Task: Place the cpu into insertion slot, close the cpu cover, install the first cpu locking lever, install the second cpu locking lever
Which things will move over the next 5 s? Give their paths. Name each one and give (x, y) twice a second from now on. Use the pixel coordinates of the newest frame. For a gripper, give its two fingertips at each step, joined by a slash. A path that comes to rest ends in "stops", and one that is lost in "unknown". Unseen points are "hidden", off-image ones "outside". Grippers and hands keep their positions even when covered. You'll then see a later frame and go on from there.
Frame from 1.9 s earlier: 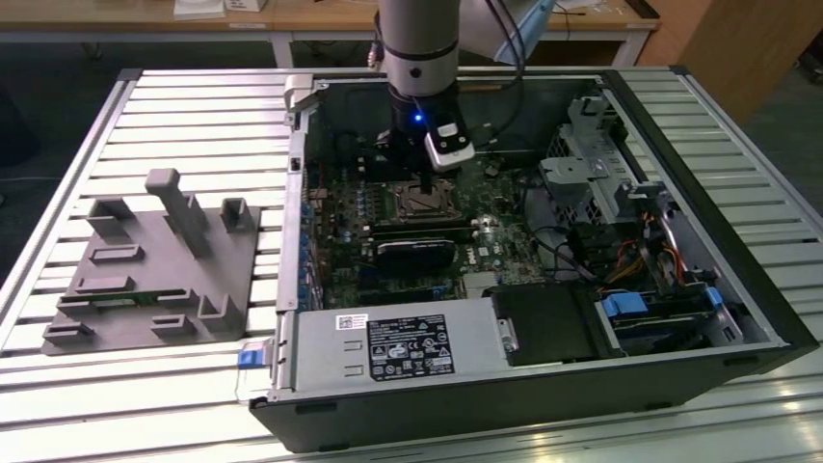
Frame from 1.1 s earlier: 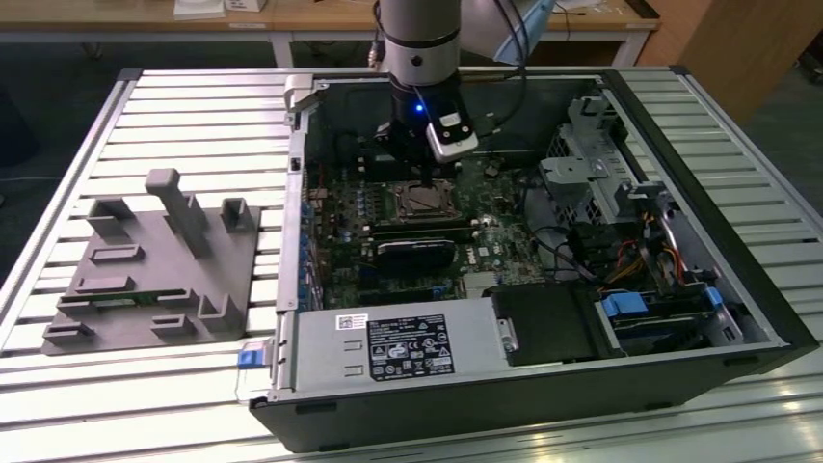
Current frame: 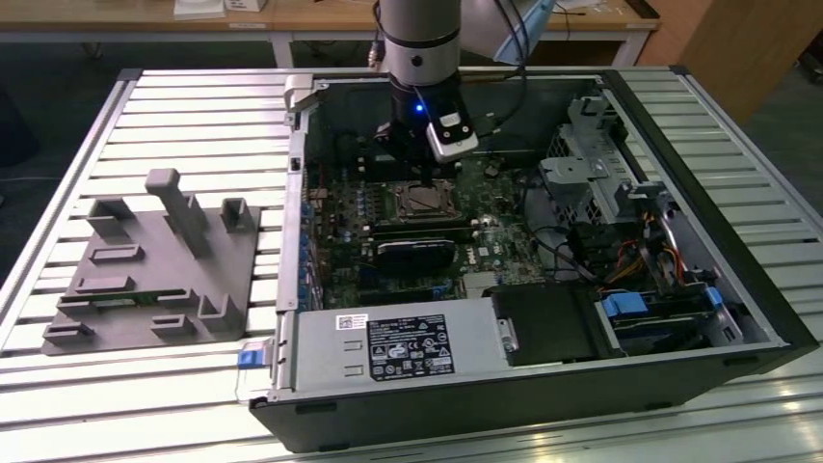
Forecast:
gripper: (428, 190)/(428, 190) (428, 192)/(428, 192) (429, 196)/(429, 196) (430, 200)/(430, 200) (431, 204)/(431, 204) (432, 208)/(432, 208) (432, 210)/(432, 210) (430, 211)/(429, 211) (426, 213)/(426, 213) (424, 216)/(424, 216) (421, 218)/(421, 218)

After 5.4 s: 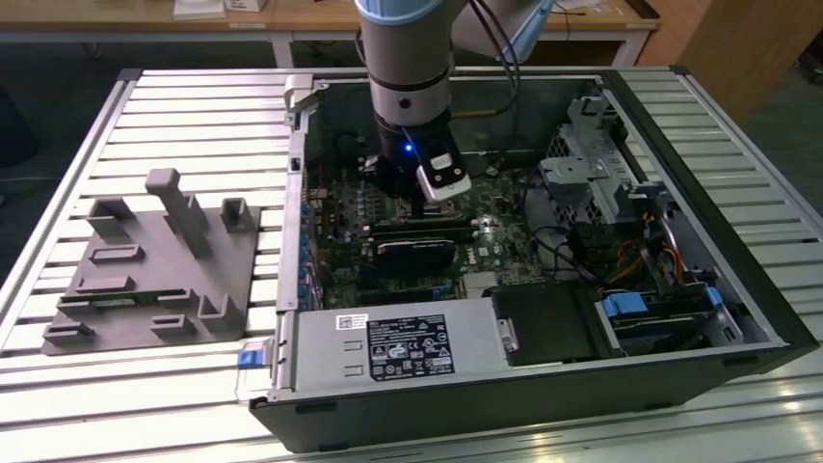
gripper: (419, 220)/(419, 220) (419, 220)/(418, 220) (417, 221)/(417, 221) (416, 219)/(415, 219) (415, 221)/(415, 221) (414, 222)/(414, 222) (412, 223)/(411, 223) (407, 222)/(406, 222) stops

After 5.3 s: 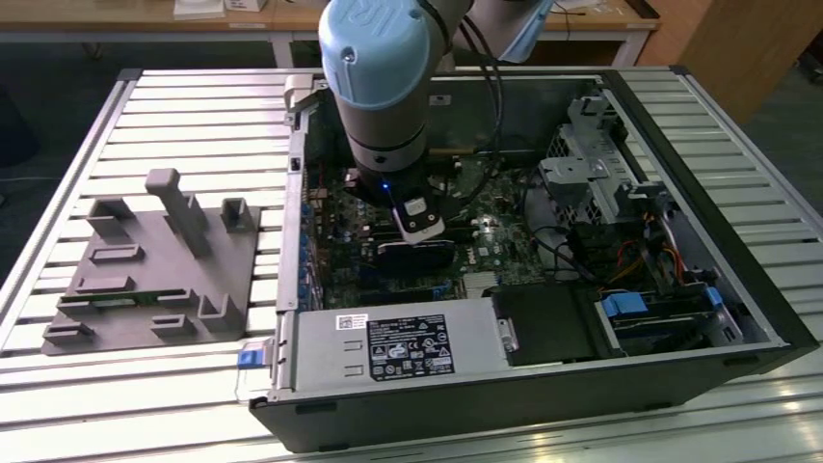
gripper: (400, 220)/(400, 220) (400, 218)/(400, 218) (401, 214)/(400, 214) (401, 209)/(400, 209) (401, 204)/(401, 204) (402, 197)/(401, 197) (403, 194)/(402, 194) (407, 198)/(406, 198) (414, 200)/(414, 200) (421, 201)/(421, 201) (425, 207)/(424, 207)

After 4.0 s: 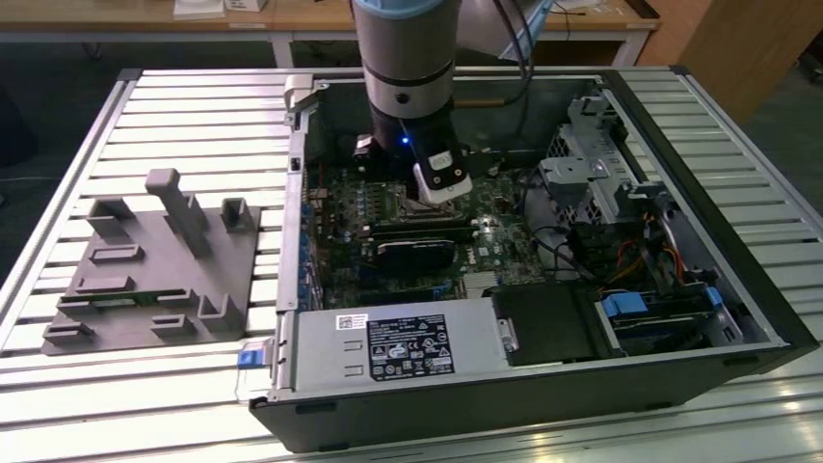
gripper: (414, 200)/(414, 200) (421, 201)/(421, 201) (425, 207)/(424, 207) (426, 212)/(425, 212) (425, 210)/(424, 210) (424, 211)/(424, 211) (421, 211)/(421, 211) (417, 213)/(417, 213) (416, 218)/(416, 218) (413, 217)/(413, 217) (409, 219)/(409, 219)

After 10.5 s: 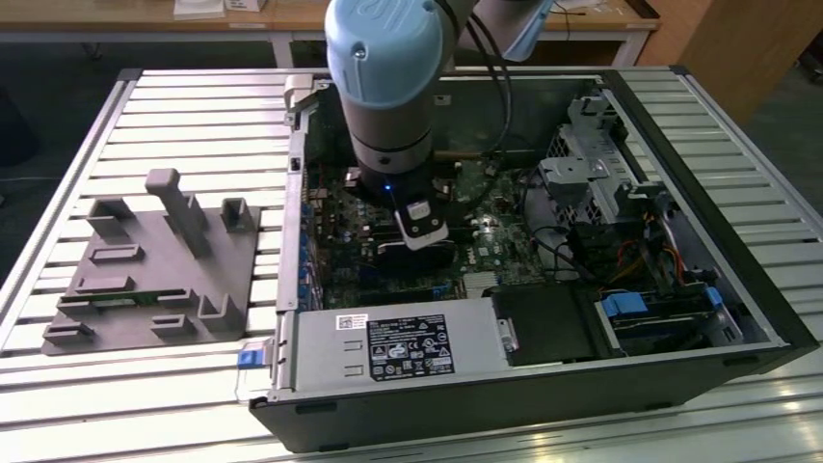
gripper: (401, 220)/(400, 220) (408, 224)/(407, 224) (416, 226)/(416, 226) (422, 225)/(422, 225) (425, 219)/(425, 219) (424, 212)/(424, 212) (424, 210)/(423, 210) (423, 207)/(423, 207) stops

